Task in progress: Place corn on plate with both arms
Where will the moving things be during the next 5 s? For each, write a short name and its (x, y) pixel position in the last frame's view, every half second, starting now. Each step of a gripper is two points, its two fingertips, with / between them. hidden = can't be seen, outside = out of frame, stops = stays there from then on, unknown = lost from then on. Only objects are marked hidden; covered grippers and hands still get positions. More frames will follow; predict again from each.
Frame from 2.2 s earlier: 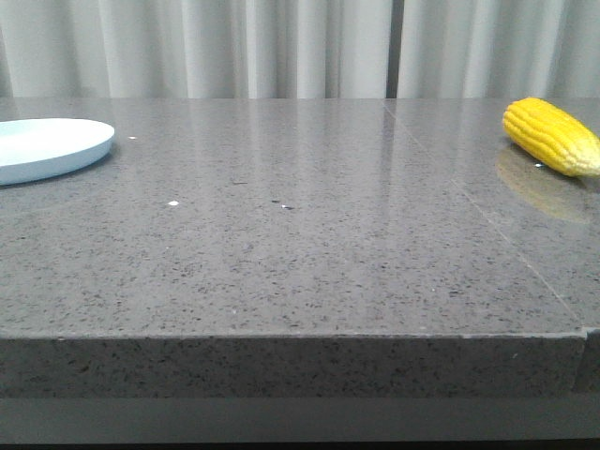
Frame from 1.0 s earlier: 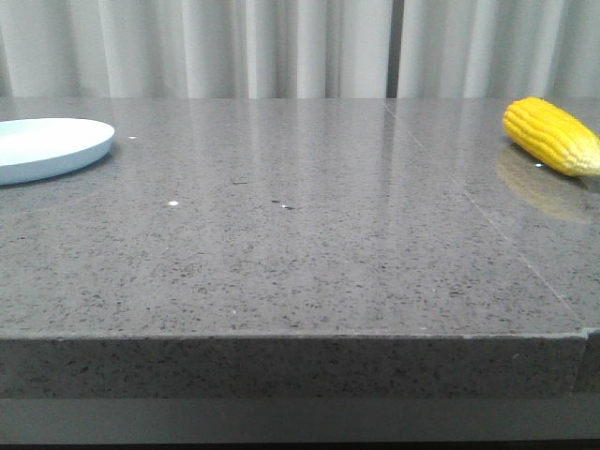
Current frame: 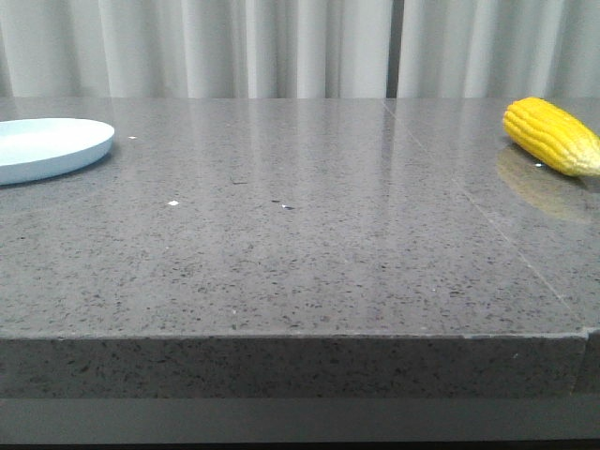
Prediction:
light blue plate: (15, 152) (15, 152) (15, 152) (15, 152) (15, 152) (15, 152) (15, 150) (19, 148) (137, 140) (254, 133) (265, 162)
robot's left gripper: outside outside outside outside outside outside outside outside (8, 30)/(9, 30) (167, 80)/(168, 79) (159, 110)/(186, 103)

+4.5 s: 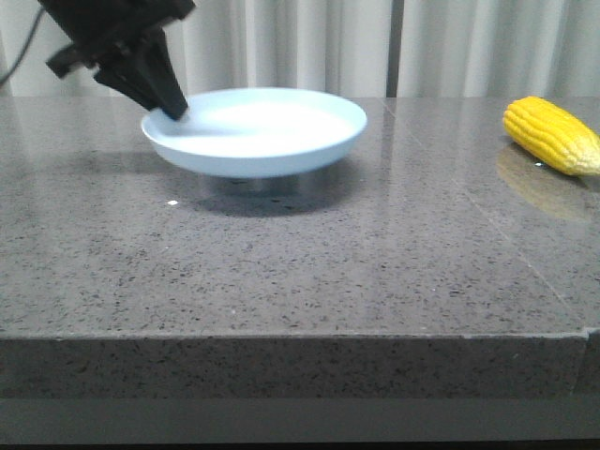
light blue plate: (254, 132) (265, 162) (269, 174) stops
yellow corn cob: (553, 137) (553, 137) (553, 137) (553, 137) (553, 137) (553, 137) (553, 137) (555, 137) (541, 129) (456, 85) (371, 41)
robot's left gripper: (166, 79)/(167, 78) (160, 111)/(186, 103) outside outside outside outside outside outside outside outside outside
robot's right gripper: outside outside outside outside outside outside outside (539, 75)/outside (517, 146)/(576, 148) (523, 119)/(566, 120) (373, 13)/(416, 16)

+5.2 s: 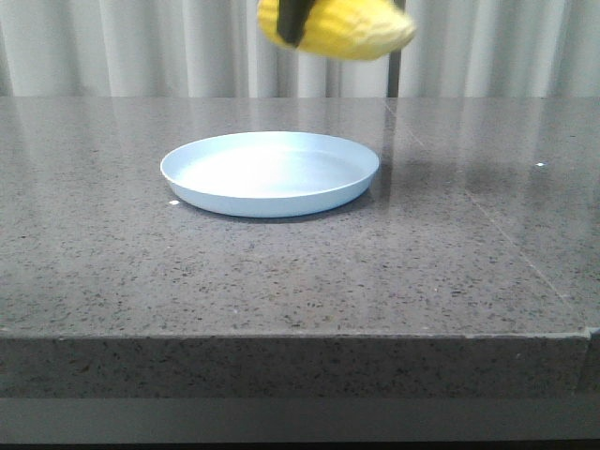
yellow corn cob: (336, 22) (304, 113) (291, 151) stops
robot's right gripper: (300, 41)/(346, 46) (261, 142)/(317, 147) (266, 55)/(336, 59) outside outside outside outside outside stops

